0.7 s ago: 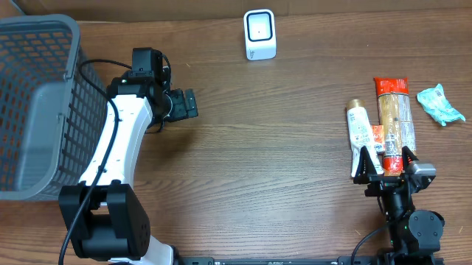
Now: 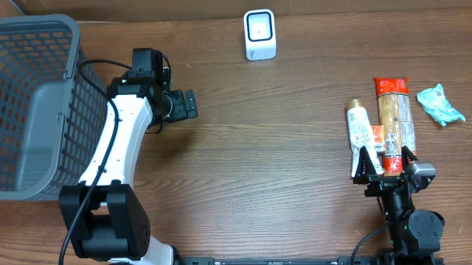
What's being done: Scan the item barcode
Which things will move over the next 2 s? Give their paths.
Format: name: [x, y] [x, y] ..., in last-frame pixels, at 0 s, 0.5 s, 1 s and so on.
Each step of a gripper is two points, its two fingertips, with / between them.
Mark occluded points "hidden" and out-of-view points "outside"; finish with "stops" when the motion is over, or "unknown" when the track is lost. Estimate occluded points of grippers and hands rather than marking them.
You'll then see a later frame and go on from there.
robot's left gripper: [159, 119]/[192, 109] [145, 101]/[185, 102] [151, 156]/[189, 157] stops

